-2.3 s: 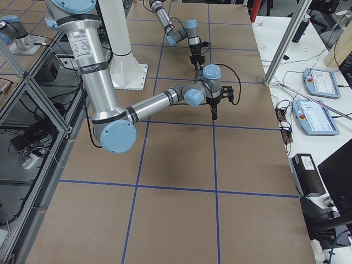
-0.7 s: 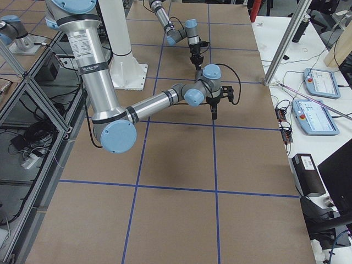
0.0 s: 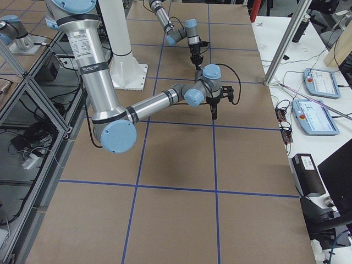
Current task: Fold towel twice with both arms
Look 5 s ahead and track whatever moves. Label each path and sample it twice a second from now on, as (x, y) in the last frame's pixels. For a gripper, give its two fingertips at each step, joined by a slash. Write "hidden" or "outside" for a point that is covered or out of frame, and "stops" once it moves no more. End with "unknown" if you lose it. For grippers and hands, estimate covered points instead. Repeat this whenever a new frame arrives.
folded grey towel: (202, 78) (202, 78) (202, 78) (202, 78) (202, 78) (202, 78) (202, 79) (202, 81) (202, 84) (203, 86) hidden
robot's left gripper: (198, 69)/(199, 69) (197, 69)/(200, 69) (198, 69)/(199, 69) (198, 68)/(198, 68) (199, 68)/(199, 68) (199, 69)/(199, 69) (200, 71)/(200, 71) (200, 73)/(200, 73) (200, 77)/(200, 77) (202, 81)/(202, 81) (204, 84)/(204, 84)

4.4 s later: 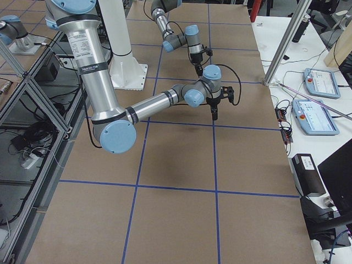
robot's left gripper: (201, 80)/(201, 80) (204, 83)/(204, 83) (205, 85)/(205, 85) (206, 87)/(206, 87) (207, 88)/(207, 88) (208, 90)/(208, 90) (209, 91)/(209, 91) (208, 92)/(208, 92) (208, 91)/(209, 94) (210, 85)/(212, 91) (212, 70)/(213, 77)

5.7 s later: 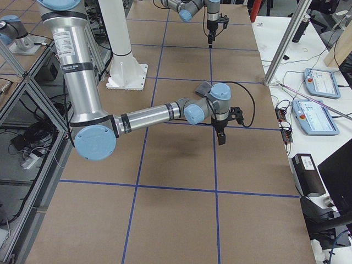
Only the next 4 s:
robot's left gripper: (213, 40)/(211, 46) (215, 20)/(211, 25) (210, 3)/(206, 8) outside outside stops
robot's right gripper: (217, 131)/(221, 144) (216, 150)/(222, 167) (203, 172)/(208, 192) (198, 178)/(200, 198) (200, 173)/(202, 192) (199, 171)/(201, 191) (198, 172)/(200, 191) stops

